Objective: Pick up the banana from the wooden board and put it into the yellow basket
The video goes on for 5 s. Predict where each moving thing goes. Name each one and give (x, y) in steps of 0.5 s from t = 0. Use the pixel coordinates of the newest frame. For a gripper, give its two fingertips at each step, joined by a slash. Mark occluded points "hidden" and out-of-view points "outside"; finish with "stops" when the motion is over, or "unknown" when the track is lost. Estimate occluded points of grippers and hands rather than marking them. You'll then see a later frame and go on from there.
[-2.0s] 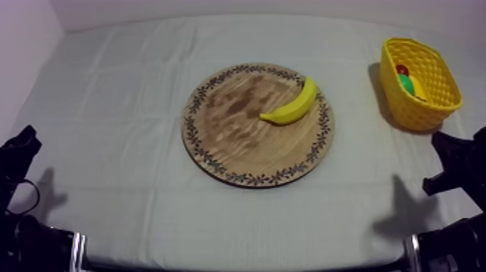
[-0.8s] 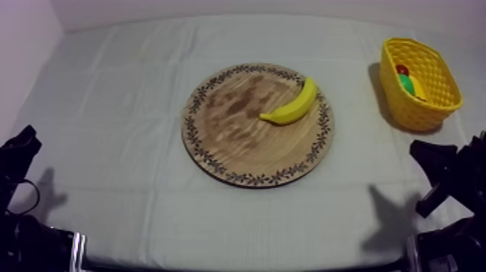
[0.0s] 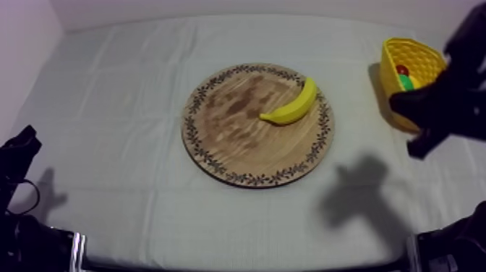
yellow banana: (295, 107) (295, 107) (295, 107) (295, 107) (295, 107) (295, 107) (295, 107) (295, 107) (294, 97) (290, 71) (291, 43)
robot's right gripper: (394, 100)/(394, 100) (338, 41)/(338, 41) (310, 31)/(311, 31) (318, 29)/(318, 26) (319, 48)/(311, 16) (317, 82)/(305, 32) (318, 124)/(306, 81) (301, 124)/(295, 84) (298, 117)/(295, 98) (297, 99)/(295, 81) (298, 48)/(294, 27)

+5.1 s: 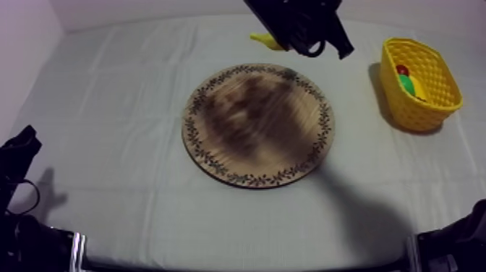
yellow banana: (292, 36) (320, 27) (379, 17) (404, 22) (429, 27) (439, 40) (428, 67) (424, 85) stops
robot's right gripper: (301, 47)/(297, 25) (322, 41)/(325, 22) (369, 23)/(381, 9) (414, 14)/(429, 6) (431, 18)/(447, 15) (427, 22)/(443, 20) (413, 63)/(429, 61) (406, 83)/(429, 81) (404, 74)/(439, 71) (422, 44)/(458, 41) (431, 51)/(462, 49)

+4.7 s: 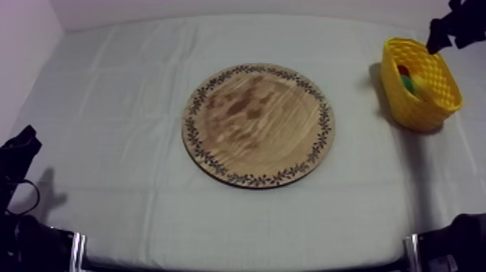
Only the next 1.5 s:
robot's right gripper: (429, 43)/(463, 40) (427, 58)/(461, 55) (432, 79)/(439, 77) (426, 128)/(427, 127)

